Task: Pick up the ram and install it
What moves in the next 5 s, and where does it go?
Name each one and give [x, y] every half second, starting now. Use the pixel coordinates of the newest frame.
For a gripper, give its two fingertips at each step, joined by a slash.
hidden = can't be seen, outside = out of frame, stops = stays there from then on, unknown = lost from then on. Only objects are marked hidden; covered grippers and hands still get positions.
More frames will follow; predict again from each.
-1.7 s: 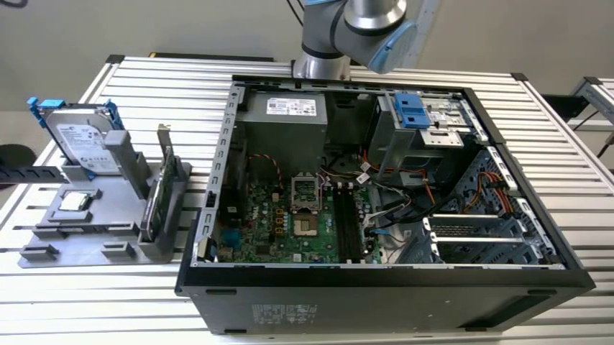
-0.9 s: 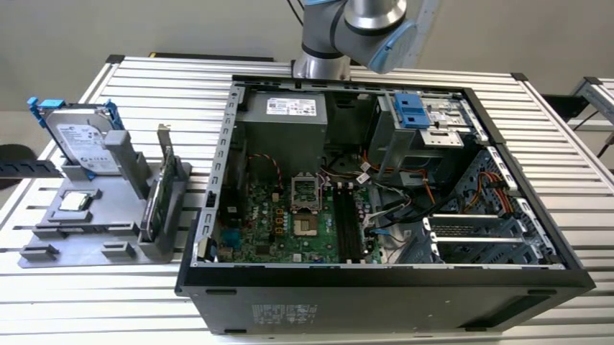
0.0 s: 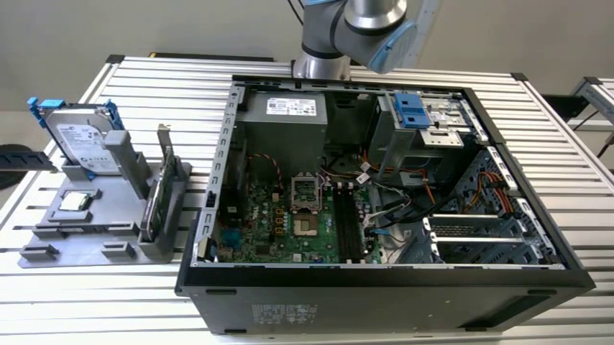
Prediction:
RAM stick: [18, 161] [17, 157] [16, 153] [15, 149] [15, 149] [19, 149] [24, 149] [29, 149] [35, 149] [43, 149] [51, 149]
gripper: outside outside outside outside outside outside outside outside [10, 155]/[10, 155] [23, 154]/[23, 154] [36, 154]/[36, 154]

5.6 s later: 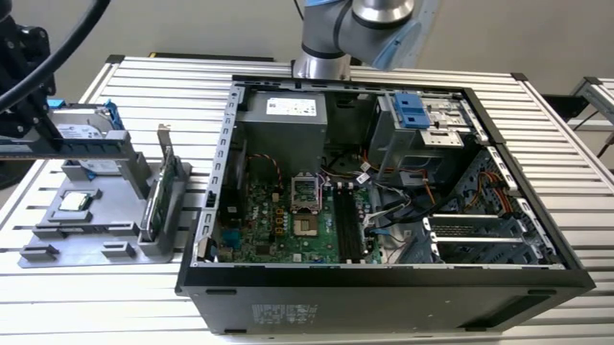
RAM stick: [60, 149] [74, 149] [87, 149] [100, 149] [113, 149] [126, 149] [140, 150] [154, 150] [168, 150] [182, 150] [195, 150]
gripper: [51, 154]/[51, 154] [65, 154]/[65, 154] [78, 154]/[78, 154] [92, 154]/[92, 154] [105, 154]/[105, 154] [119, 154]/[119, 154] [134, 154]/[134, 154] [149, 154]/[149, 154] [164, 154]/[164, 154] [178, 154]/[178, 154] [192, 154]/[192, 154]

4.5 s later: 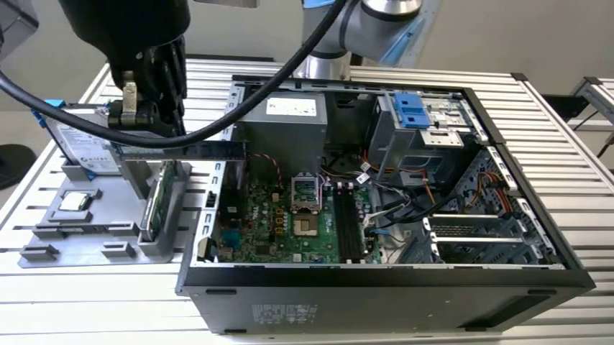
RAM stick: [182, 150] [195, 150] [208, 150] [222, 150] [236, 151] [249, 151] [261, 151] [274, 151] [287, 151] [301, 151] [313, 151]
gripper: [178, 154]/[178, 154] [192, 154]/[192, 154] [205, 154]/[205, 154] [219, 154]/[219, 154] [233, 154]/[233, 154] [246, 153]/[246, 153] [258, 153]/[258, 153] [271, 153]/[271, 153] [284, 153]/[284, 153] [297, 153]/[297, 153] [309, 153]/[309, 153]

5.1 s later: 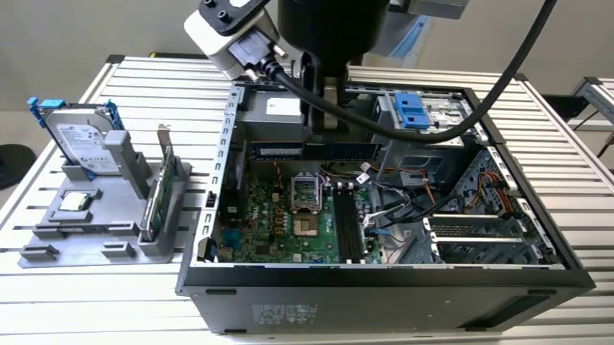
RAM stick: [316, 151] [328, 151] [340, 151] [353, 151] [365, 152] [376, 152] [387, 152] [397, 152] [402, 153] [408, 153] [414, 153]
gripper: [312, 153]/[312, 153] [324, 153]/[324, 153] [336, 153]/[336, 153] [348, 153]/[348, 153] [360, 153]/[360, 153] [371, 153]/[371, 153] [382, 153]/[382, 153] [393, 153]/[393, 153] [402, 153]/[402, 153] [407, 153]/[407, 153] [408, 153]/[408, 153]

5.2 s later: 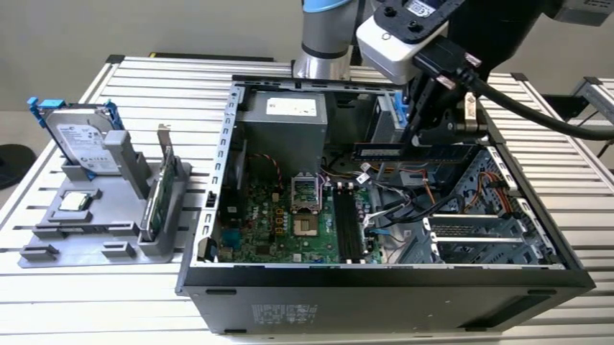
RAM stick: [416, 153] [414, 148] [411, 143] [408, 138] [405, 132] [403, 126] [401, 120] [398, 115] [396, 110] [394, 105] [392, 100]
gripper: [408, 152]/[408, 152] [406, 147]/[406, 147] [404, 142]/[404, 142] [402, 137]/[402, 137] [399, 131]/[399, 131] [396, 125]/[396, 125] [394, 119]/[394, 119] [392, 114]/[392, 114] [390, 109]/[390, 109] [388, 104]/[388, 104] [386, 100]/[386, 100]

